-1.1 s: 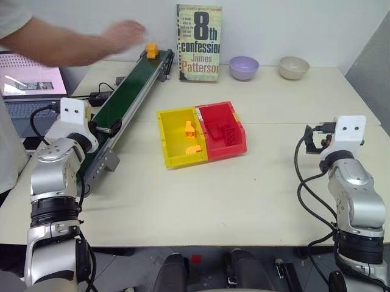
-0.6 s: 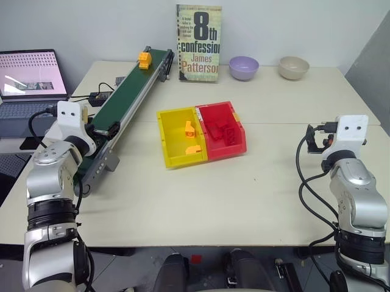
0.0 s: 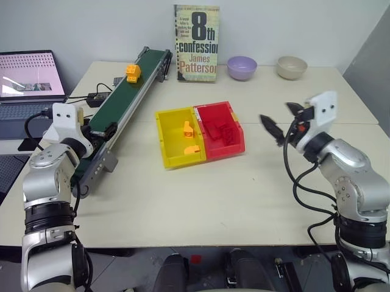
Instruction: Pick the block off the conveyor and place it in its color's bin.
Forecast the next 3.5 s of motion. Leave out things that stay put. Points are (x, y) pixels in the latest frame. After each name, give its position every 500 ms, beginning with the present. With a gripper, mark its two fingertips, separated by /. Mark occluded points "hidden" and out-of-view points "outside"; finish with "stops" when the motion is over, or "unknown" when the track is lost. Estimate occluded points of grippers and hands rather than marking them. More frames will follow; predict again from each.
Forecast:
yellow-orange toy block: (133, 73) (127, 84) (115, 99) (104, 114) (99, 123) (110, 122) (140, 132) (170, 142)
left gripper: (115, 124)/(81, 117) (116, 122)/(83, 115) (117, 122)/(83, 115) (115, 122)/(86, 116) (110, 122)/(94, 118) (120, 119)/(104, 115) (145, 122)/(130, 111) (171, 124)/(157, 107)
right gripper: (260, 115)/(286, 103) (220, 141)/(234, 113) (218, 145)/(231, 116) (218, 146)/(232, 117) (220, 145)/(233, 115) (224, 141)/(239, 113) (231, 148)/(247, 120) (238, 155)/(255, 128)

